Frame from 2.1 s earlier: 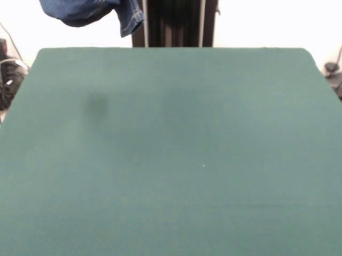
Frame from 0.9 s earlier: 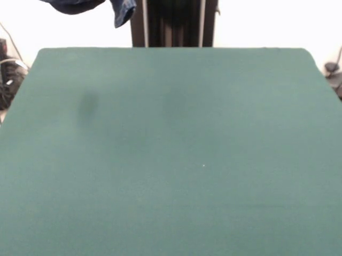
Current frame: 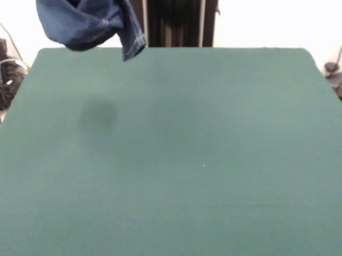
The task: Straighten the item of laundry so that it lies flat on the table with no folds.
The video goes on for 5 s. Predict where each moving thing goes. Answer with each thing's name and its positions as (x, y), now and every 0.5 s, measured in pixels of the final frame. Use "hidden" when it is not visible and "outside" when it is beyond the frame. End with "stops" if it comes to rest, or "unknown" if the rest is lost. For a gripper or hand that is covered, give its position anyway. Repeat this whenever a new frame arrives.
blue denim jeans: (88, 17) (100, 29) (82, 52) (68, 46) (83, 35) (134, 28) (116, 33) (141, 29) (145, 32) (145, 42) (164, 46)

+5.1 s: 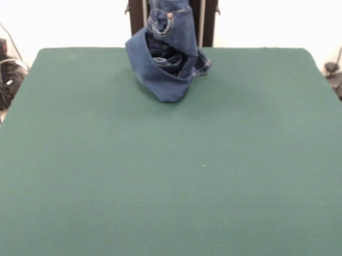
blue denim jeans: (167, 47) (148, 36) (112, 25) (109, 22) (139, 38) (89, 45) (105, 43) (62, 45) (35, 52) (28, 60) (24, 70)

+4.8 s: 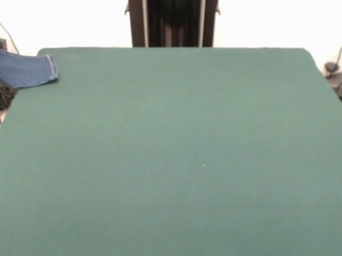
blue denim jeans: (24, 69) (23, 70) (22, 70) (21, 71) (14, 71) hidden hidden hidden hidden (2, 98) (4, 35)

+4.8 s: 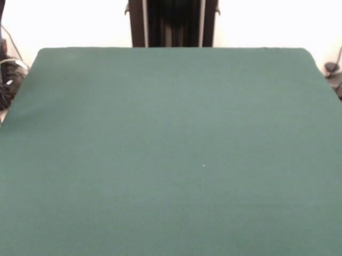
blue denim jeans: (1, 21) (8, 55) (15, 55) (19, 53) (30, 55) (40, 55) (68, 60) (86, 54) (94, 53) (91, 54) (91, 55)

